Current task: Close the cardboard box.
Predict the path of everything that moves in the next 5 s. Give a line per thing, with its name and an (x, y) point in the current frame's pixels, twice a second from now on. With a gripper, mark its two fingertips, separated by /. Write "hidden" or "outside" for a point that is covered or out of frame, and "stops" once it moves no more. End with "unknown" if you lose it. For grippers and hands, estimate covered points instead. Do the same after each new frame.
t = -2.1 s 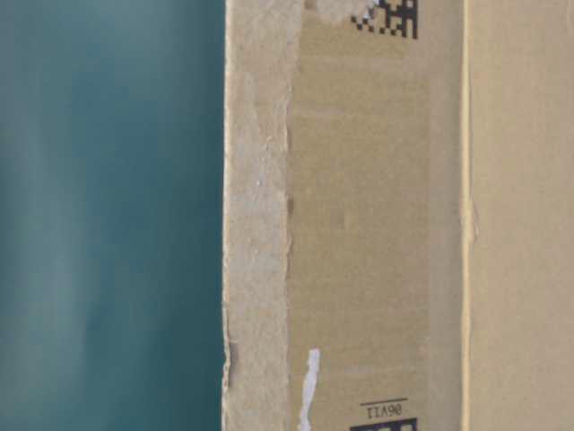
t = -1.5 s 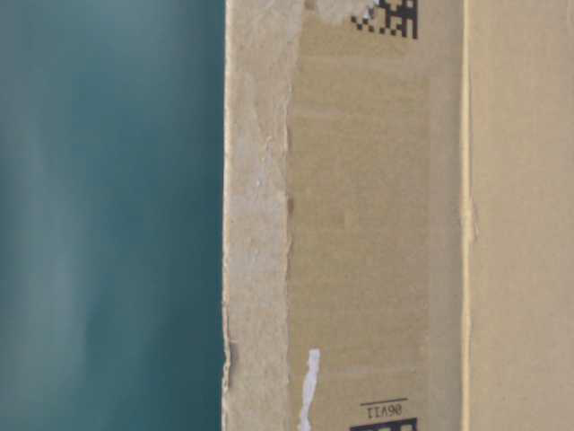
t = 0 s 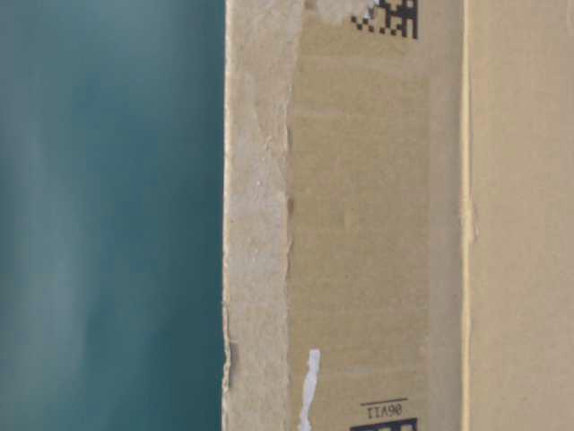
cardboard box: (399, 215) (399, 215) (399, 215) (399, 215) (399, 215) (399, 215) (399, 215) (399, 215) (399, 215) (404, 217) (415, 219)
left gripper: outside outside outside (359, 299)/(359, 299) (373, 242)/(373, 242) (384, 248)/(384, 248) (392, 254)/(392, 254) (395, 256)/(395, 256) (395, 257)/(395, 257) (379, 247)/(381, 248) (342, 221)/(346, 223)
right gripper: outside (327, 63)/(327, 63) (348, 77)/(348, 77) (381, 99)/(381, 99) (381, 99)/(381, 99) (304, 79)/(309, 78) (222, 58)/(232, 55) (137, 6)/(147, 5) outside outside outside

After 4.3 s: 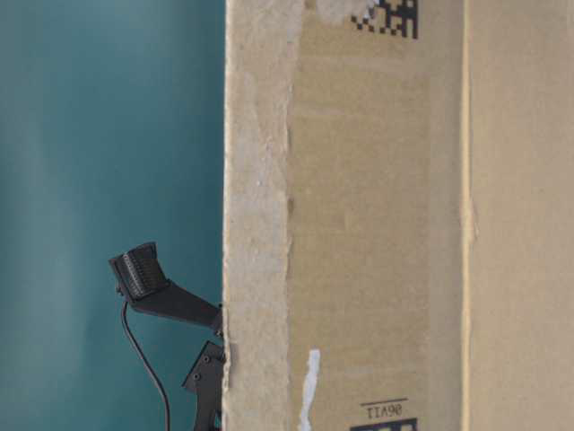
cardboard box: (399, 215) (410, 218) (421, 221) (430, 223) (430, 223) (430, 223) (426, 223) (420, 223) (449, 219) (468, 217) (468, 217)
left gripper: (395, 258)/(395, 258) (358, 231)/(360, 233) (321, 205)/(326, 208) (269, 190)/(277, 194) (189, 216)/(197, 220) (260, 221)/(265, 225) (262, 220)/(266, 225) (256, 253)/(261, 258) (329, 283)/(335, 290) (378, 304)/(385, 312) (379, 306)/(387, 314)
right gripper: outside outside outside (411, 77)/(422, 69) (411, 77)/(422, 69) (411, 77)/(422, 69) (411, 77)/(422, 69) (411, 77)/(422, 69) (405, 80)/(417, 73) (395, 88)/(406, 81) (385, 92)/(396, 85)

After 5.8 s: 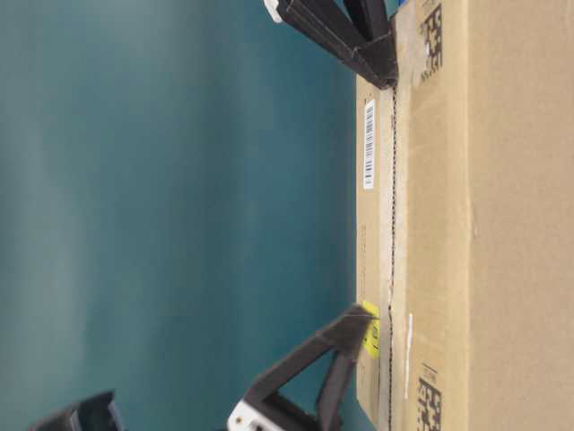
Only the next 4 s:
left gripper: (361, 305)/(372, 315) (353, 349)/(368, 356) (371, 365)/(387, 372) (375, 366)/(391, 373) (376, 370)/(393, 377) stops

